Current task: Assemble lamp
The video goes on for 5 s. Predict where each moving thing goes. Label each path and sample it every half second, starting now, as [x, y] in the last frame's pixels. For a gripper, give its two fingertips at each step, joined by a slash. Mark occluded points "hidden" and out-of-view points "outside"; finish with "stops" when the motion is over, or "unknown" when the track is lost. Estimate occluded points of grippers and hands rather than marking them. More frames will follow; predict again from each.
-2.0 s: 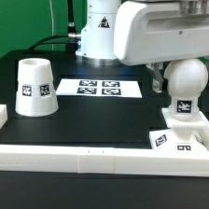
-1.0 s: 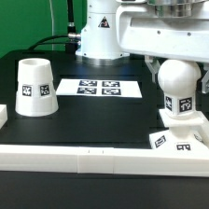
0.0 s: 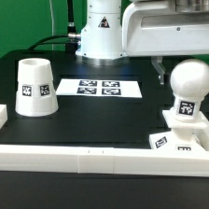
white lamp bulb: [190, 88] [189, 88] [189, 88] [188, 88] [188, 88] [188, 88] [187, 88] [189, 86] [189, 85] [183, 85] [184, 86]
white lamp base: [181, 138] [181, 138] [181, 138] [181, 138] [181, 138] [182, 137] [182, 137] [181, 134] [181, 132] [181, 137] [181, 138]
gripper: [171, 82]/outside [171, 86]/outside [180, 89]/outside [184, 91]/[203, 79] [196, 93]/[192, 80] [199, 93]/[184, 80] [194, 92]/[187, 81] [181, 90]/[201, 81] [172, 86]/[207, 83] [162, 82]/[203, 83] [165, 83]/[202, 88]

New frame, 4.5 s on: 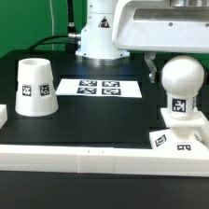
white lamp bulb: [183, 85] [184, 86] [187, 87] stops
gripper: [162, 82]/[203, 83] [165, 83]/[202, 88] [172, 82]/[202, 90] [168, 81]/outside [169, 82]/outside [169, 85]/outside [177, 88]/[203, 80] [181, 90]/[194, 80] [197, 90]/[186, 80] [200, 90]/[184, 81] [199, 90]/[184, 81]

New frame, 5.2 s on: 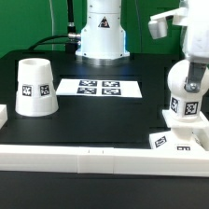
white lamp bulb: [187, 88] [187, 86] [183, 84] [176, 82] [171, 80] stops
white lamp base: [181, 138] [179, 136] [174, 133] [167, 132] [165, 130] stops
gripper: [194, 90]/[188, 81] [184, 88]/[197, 82] [172, 84]/[199, 81] [158, 81]/[197, 82] [154, 78]/[201, 79] [116, 51]/[159, 51] [103, 57]/[145, 57] [56, 56]/[94, 54] [54, 57]/[91, 55] [39, 53]/[74, 49] [37, 55]/[72, 51]

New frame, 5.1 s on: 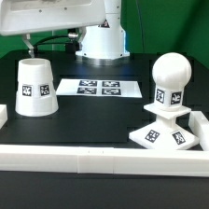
white lamp bulb: [171, 80] [171, 80] [171, 80] [171, 80] [171, 80] [171, 80] [171, 80] [171, 80] [171, 80] [165, 79] [159, 79]
white lamp base: [165, 130] [165, 130] [165, 130] [165, 130] [165, 130] [165, 130] [165, 130] [165, 130] [165, 130] [159, 129] [154, 129]
white lamp shade: [36, 88] [36, 88] [36, 88] [52, 74] [68, 60] [84, 46] [89, 46] [132, 22] [184, 25] [166, 43] [158, 56]
gripper: [38, 57]/[73, 52] [38, 66]/[72, 61] [39, 70]/[62, 66] [49, 69]/[51, 69] [58, 67]/[60, 67] [97, 28]/[100, 28] [98, 29]/[101, 28] outside outside [188, 14]/[191, 14] [178, 30]/[181, 30]

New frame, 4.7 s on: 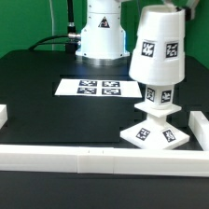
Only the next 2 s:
white lamp shade: [159, 47] [157, 63] [158, 81] [158, 85] [158, 85]
gripper: [181, 20]/[184, 19] [178, 37]/[180, 36] [171, 37]/[186, 34] [160, 29]/[204, 21] [159, 30]/[204, 22]

